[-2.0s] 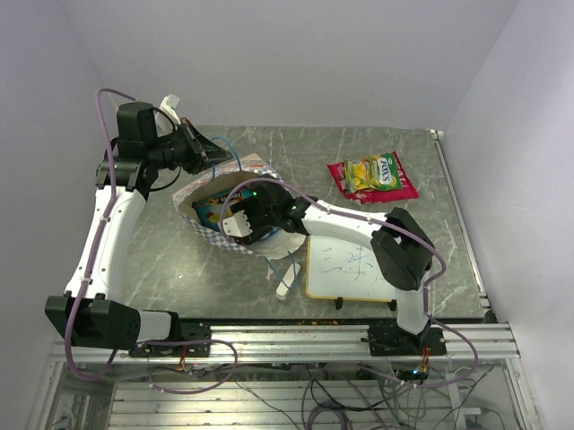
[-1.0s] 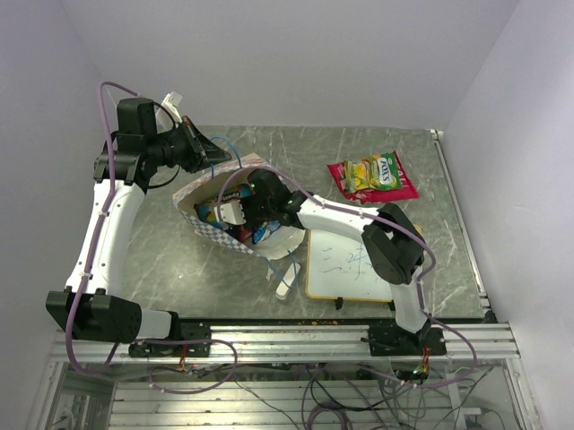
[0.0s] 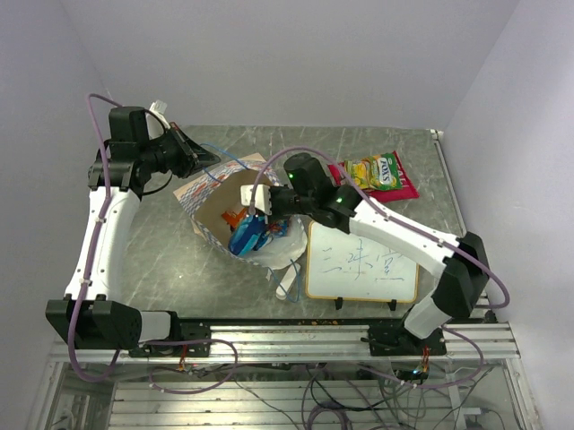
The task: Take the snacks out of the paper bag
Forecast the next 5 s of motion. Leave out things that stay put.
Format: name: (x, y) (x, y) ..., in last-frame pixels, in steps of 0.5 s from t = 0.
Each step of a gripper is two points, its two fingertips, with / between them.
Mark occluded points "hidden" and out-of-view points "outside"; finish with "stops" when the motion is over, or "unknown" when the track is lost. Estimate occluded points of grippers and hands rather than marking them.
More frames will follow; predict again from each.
large blue snack bag: (248, 234) (262, 218) (284, 174) (344, 130) (361, 145) (359, 153) (363, 167) (369, 170) (371, 177) (364, 185) (356, 189)
robot's right gripper: (254, 207)/(254, 206) (257, 185)/(257, 184) (306, 122)/(307, 121) (365, 107)/(366, 106) (377, 122)/(378, 122) (374, 145)/(375, 144) (372, 179)/(373, 178) (383, 182)/(384, 182) (387, 190)/(389, 189) (386, 191)/(395, 186) (384, 192)/(396, 185)

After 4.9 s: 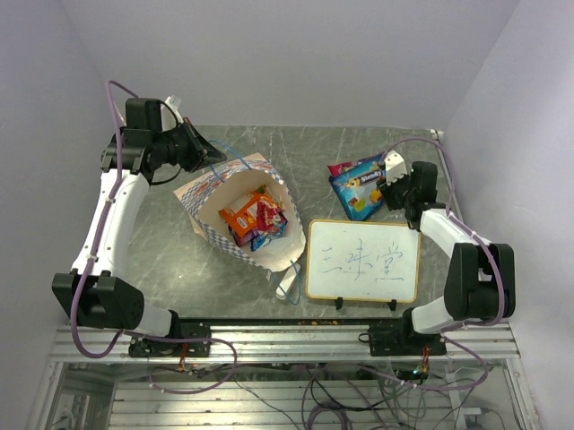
large blue snack bag: (360, 187) (347, 194) stops
orange snack bag: (248, 211) (248, 211) (248, 211) (248, 211) (247, 210) (247, 208) (246, 198) (244, 196) (238, 202) (244, 212) (247, 219)
purple snack packet: (249, 225) (249, 225) (249, 225) (249, 225) hidden hidden (248, 212) (248, 211) (247, 211) (247, 208) (247, 205)
robot's left gripper: (226, 157)/(226, 157) (226, 156)/(226, 156) (227, 154)/(227, 154) (227, 157)/(227, 157) (228, 164)/(228, 164) (228, 172)/(228, 172) (228, 178)/(228, 178) (222, 172)/(222, 172) stops
robot's right gripper: (385, 195)/(395, 188) (385, 192)/(397, 184) (327, 173)/(337, 157) (250, 236)/(249, 215) (245, 238)/(242, 220) (245, 232)/(244, 214) (240, 219)/(240, 205) (242, 208)/(242, 207) (237, 200)/(237, 198) (239, 206)/(239, 204) (247, 233)/(246, 229)

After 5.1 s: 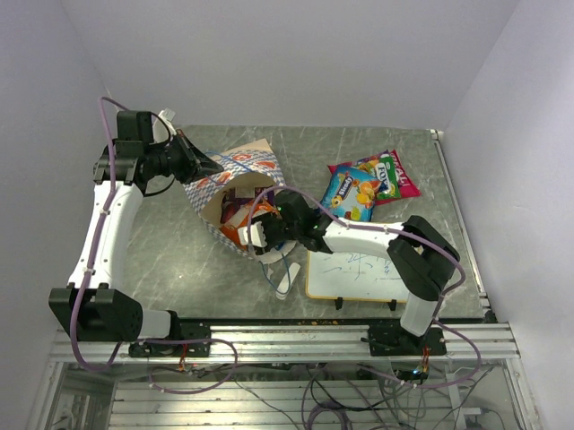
orange snack bag: (248, 220) (247, 219) (245, 215) (244, 211) (269, 186) (337, 139) hidden hidden (370, 168) (365, 172) (363, 173)
small blue candy packet: (272, 242) (270, 242) (267, 241) (265, 239) (263, 236) stops
robot's left gripper: (222, 167)/(222, 167) (222, 168)/(222, 168) (222, 169)/(222, 169) (215, 166)/(215, 166) (213, 164)/(213, 164) stops
robot's right gripper: (250, 240)/(247, 226) (256, 243)/(249, 225) (244, 229)/(243, 227) (246, 210)/(246, 208) (274, 181)/(274, 179) (350, 115)/(351, 114) (385, 140)/(386, 139) (374, 158)/(375, 157) (350, 177)/(352, 175) (348, 166)/(361, 154) (295, 182)/(305, 166)

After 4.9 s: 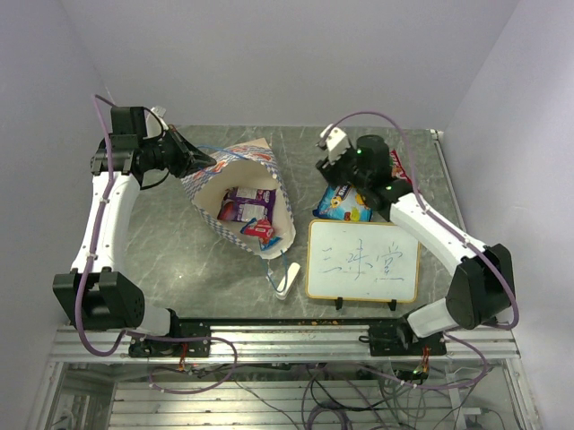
small red snack packet: (259, 228) (259, 229) hidden hidden hidden hidden (265, 214) (262, 215) (261, 207) (269, 194) (286, 176)
small blue candy packet: (262, 234) (262, 235) hidden hidden (260, 226) (261, 227) (255, 223) stops
robot's right gripper: (321, 171)/(334, 157) (263, 201)/(268, 180) (245, 235)/(244, 216) (252, 245)/(251, 229) (260, 228)/(261, 213) (259, 223)/(260, 208) (256, 206)/(258, 197) (259, 204)/(259, 202) (255, 193)/(255, 191) (269, 192)/(269, 190) (296, 160)/(297, 159)

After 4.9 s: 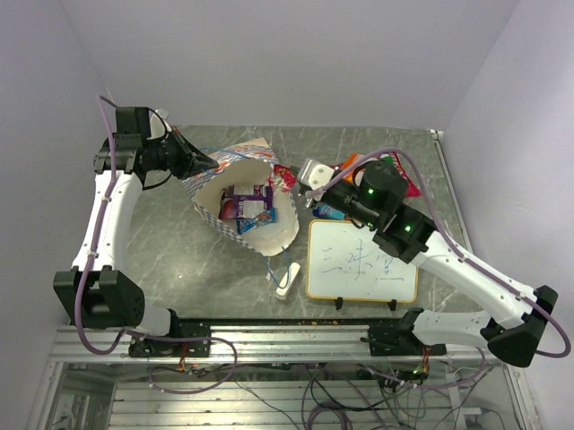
small red snack packet: (283, 177) (298, 168) (313, 159) (309, 171) (312, 170) stops
robot's left gripper: (218, 164)/(218, 164) (218, 166)/(218, 166) (219, 167)/(219, 167) (218, 163)/(218, 163) (218, 167)/(218, 167) (218, 169)/(218, 169) (217, 169)/(217, 169) (217, 169)/(217, 169) (217, 179)/(217, 179) stops
robot's right gripper: (290, 168)/(290, 166) (338, 120)/(339, 120) (320, 150)/(321, 150) (316, 165)/(316, 164) (314, 162)/(324, 157) (298, 157)/(310, 147) (262, 205)/(268, 185) (242, 249)/(239, 230) (255, 238)/(251, 217) (254, 229)/(249, 211) (251, 221)/(250, 219)

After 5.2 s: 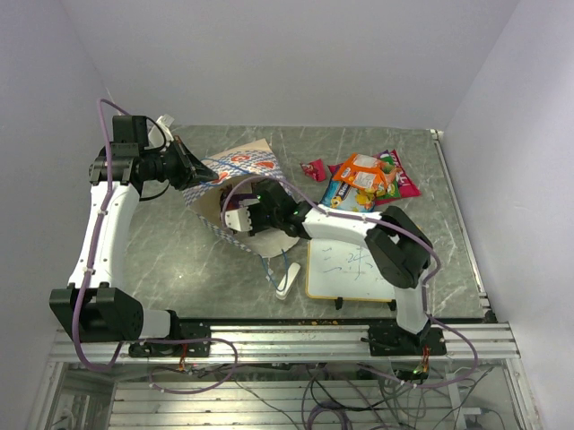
small blue candy packet: hidden hidden (243, 195) (257, 174) (294, 128) (300, 147) (304, 173) (304, 180) stops
robot's left gripper: (217, 175)/(217, 175) (217, 175)/(217, 175) (217, 175)/(217, 175) (216, 176)/(216, 176) (213, 175)/(213, 175) (213, 176)/(213, 176) (215, 177)/(215, 177) (216, 182)/(216, 182) (218, 194)/(218, 194) (227, 198)/(227, 198) (229, 186)/(229, 186)
robot's right gripper: (249, 216)/(249, 214) (247, 207)/(247, 205) (250, 199)/(250, 197) (257, 183)/(257, 181) (297, 134)/(298, 133) (305, 149)/(306, 148) (302, 173)/(303, 173) (304, 177)/(317, 170) (290, 201)/(301, 184) (253, 245)/(253, 237) (237, 227)/(238, 219)

